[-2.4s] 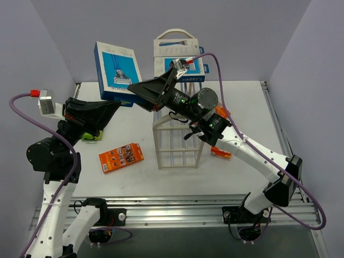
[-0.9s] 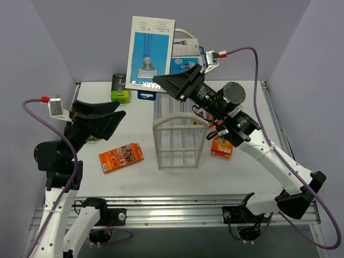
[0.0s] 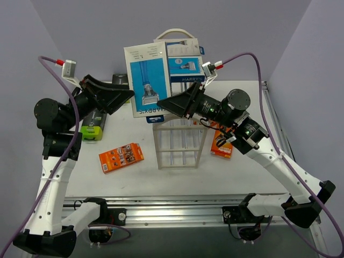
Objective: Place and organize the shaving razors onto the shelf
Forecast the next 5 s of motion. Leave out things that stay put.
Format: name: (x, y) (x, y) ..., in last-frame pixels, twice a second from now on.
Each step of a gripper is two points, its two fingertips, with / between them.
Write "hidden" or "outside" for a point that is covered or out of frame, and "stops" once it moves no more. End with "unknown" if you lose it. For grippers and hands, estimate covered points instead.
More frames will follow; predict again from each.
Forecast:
blue and white Harry's razor box: (148, 80) (140, 94) (136, 103) (134, 104) (126, 98) (118, 91) (106, 85) (105, 87) (106, 89) stops
robot's left gripper: (128, 86)/(133, 90) (127, 83)/(131, 90) (130, 84)/(133, 88) (131, 87)/(132, 90) (120, 83)/(122, 85) (103, 77)/(102, 77) (91, 76)/(87, 75) (89, 80)/(85, 79) (90, 83)/(86, 82) (90, 85)/(86, 83) (90, 86)/(86, 85)
robot's right gripper: (157, 102)/(159, 101) (154, 116)/(155, 114) (152, 123)/(153, 121) (153, 126)/(155, 121) (158, 120)/(161, 114) (161, 118)/(163, 112) (154, 115)/(156, 110) (138, 114)/(143, 111) (127, 115)/(132, 112) (124, 114)/(129, 112) (123, 112)/(126, 112)

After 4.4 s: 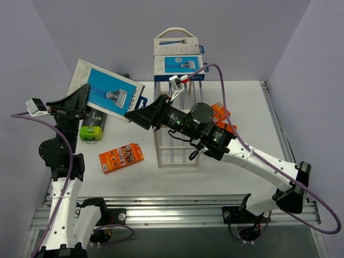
blue and white Harry's razor box: (106, 90) (105, 91) (105, 92) (120, 81) (136, 68) (153, 56) (168, 59) (181, 63) (180, 71) (180, 80) (179, 86)
robot's left gripper: (90, 84)/(86, 83) (90, 86)/(86, 85) (90, 87)/(86, 86) (95, 90)/(87, 86) (99, 93)/(93, 87) (99, 95)/(96, 88) (100, 84)/(101, 77) (107, 82)/(113, 78) (110, 90)/(120, 88) (114, 103)/(126, 102) (114, 106)/(127, 106)
robot's right gripper: (125, 114)/(129, 112) (123, 112)/(126, 112) (123, 112)/(126, 112) (124, 109)/(129, 109) (132, 102)/(136, 102) (166, 77)/(170, 79) (184, 79)/(187, 80) (199, 80)/(200, 82) (204, 85)/(205, 86) (201, 90)/(202, 92) (198, 96)/(200, 99)

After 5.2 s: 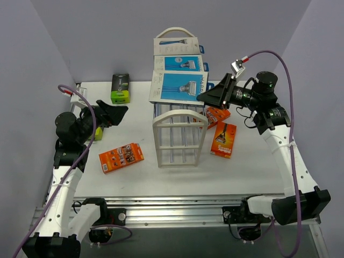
blue and white Harry's razor box: (179, 88) (179, 90) (180, 92) (181, 92) (182, 92) (184, 93) stops
robot's right gripper: (198, 97)/(199, 100) (198, 100)/(199, 102) (199, 98)/(201, 103) (200, 98)/(202, 103) (202, 98)/(206, 102) (205, 99)/(211, 103) (207, 97)/(211, 100) (208, 97)/(211, 99) (207, 96)/(211, 100) (207, 98)/(212, 101) (205, 99)/(210, 102)

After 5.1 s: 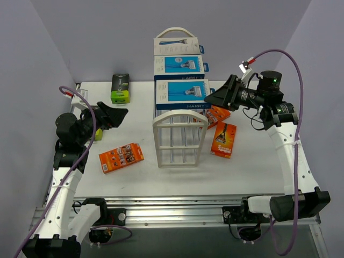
robot's left gripper: (114, 110)/(127, 109) (114, 110)/(127, 109) (114, 110)/(127, 109) (114, 110)/(127, 109) (114, 110)/(127, 109) (113, 111)/(126, 110) (113, 113)/(126, 111) (112, 114)/(124, 111) (108, 114)/(120, 109) stops
robot's right gripper: (205, 99)/(210, 102) (204, 100)/(208, 103) (203, 99)/(208, 101) (202, 98)/(208, 100) (202, 97)/(210, 100) (219, 93)/(232, 98) (236, 114)/(248, 126) (234, 134)/(242, 149) (224, 142)/(231, 157) (222, 143)/(227, 158) (219, 147)/(224, 162)

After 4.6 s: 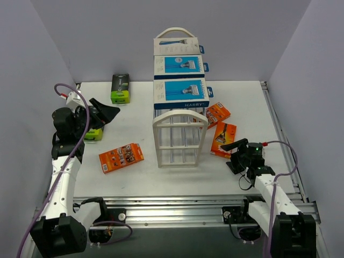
orange Gillette razor box: (224, 140) (224, 140) (224, 139) (226, 137) (234, 136) (241, 136) stops
robot's right gripper: (222, 146)/(227, 162) (221, 147)/(225, 162) (225, 149)/(227, 159) (227, 153)/(227, 155) (241, 149)/(242, 150) (252, 139)/(252, 152) (249, 144)/(251, 158) (239, 147)/(241, 160) (242, 146)/(242, 156) (242, 147)/(242, 152) (242, 147)/(242, 149)

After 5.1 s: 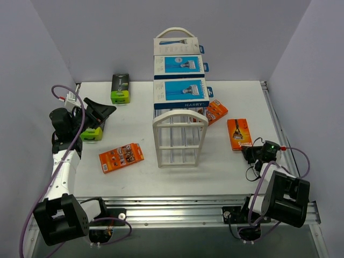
orange Gillette razor box: (240, 134) (248, 127) (248, 116) (237, 98) (220, 87) (210, 84) (203, 82) (197, 81) (193, 80) hidden hidden
robot's left gripper: (108, 114)/(115, 107) (108, 114)/(115, 107) (110, 114)/(117, 107) (112, 115)/(118, 108) (112, 115)/(119, 108) (113, 114)/(119, 107) (113, 114)/(119, 107) stops
robot's right gripper: (243, 147)/(243, 149) (251, 140)/(251, 142) (254, 128)/(254, 130) (244, 111)/(245, 112) (231, 97)/(232, 99) (220, 98)/(221, 99) (210, 92)/(211, 94) (200, 92)/(201, 93) (198, 90)/(199, 91) (195, 86)/(200, 91) (200, 94)/(204, 97)

